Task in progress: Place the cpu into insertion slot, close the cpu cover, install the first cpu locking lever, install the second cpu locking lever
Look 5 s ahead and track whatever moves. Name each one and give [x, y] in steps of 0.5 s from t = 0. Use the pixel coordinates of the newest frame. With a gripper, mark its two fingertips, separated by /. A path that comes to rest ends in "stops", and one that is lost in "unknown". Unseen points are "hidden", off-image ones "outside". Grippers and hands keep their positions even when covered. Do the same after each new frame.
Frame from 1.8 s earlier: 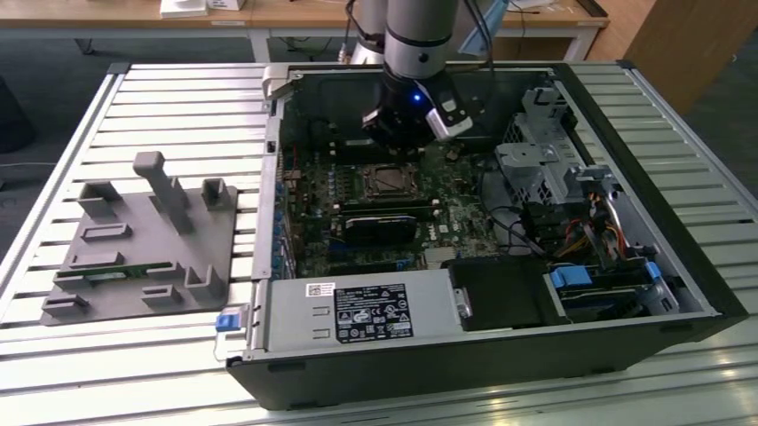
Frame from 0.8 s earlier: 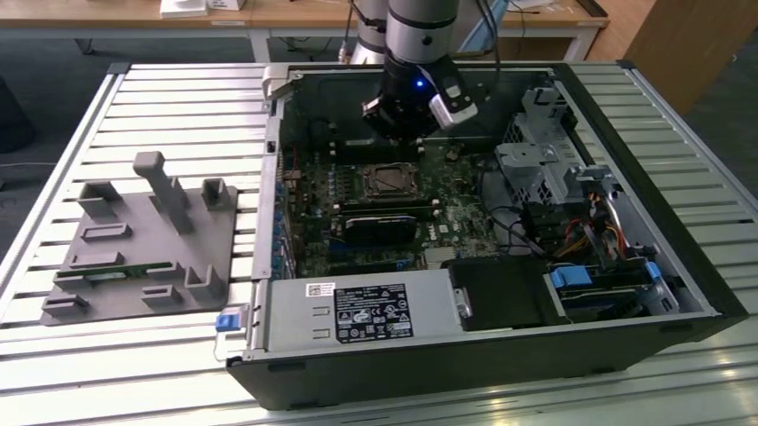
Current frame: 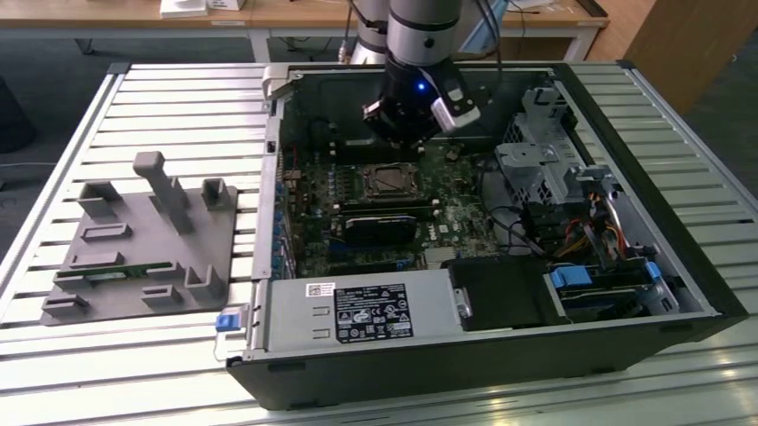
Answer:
gripper: [401, 165]/[401, 165] [402, 171]/[402, 171] [404, 176]/[403, 176] [402, 176]/[402, 177] [403, 181]/[402, 181] [403, 185]/[403, 185] [404, 188]/[404, 188] [405, 192]/[404, 192] [397, 195]/[397, 195] [385, 197]/[385, 197] [381, 199]/[380, 199]

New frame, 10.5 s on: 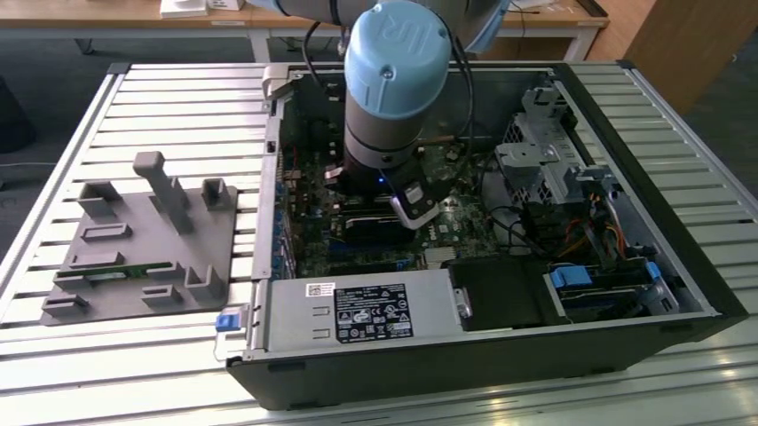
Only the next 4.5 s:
gripper: [367, 206]/[367, 206] [367, 207]/[367, 207] [366, 208]/[365, 208] [364, 207]/[364, 207] [363, 206]/[363, 206] [362, 206]/[361, 206] [361, 206]/[361, 206] [361, 201]/[361, 201] [361, 195]/[361, 195] [362, 189]/[361, 190]

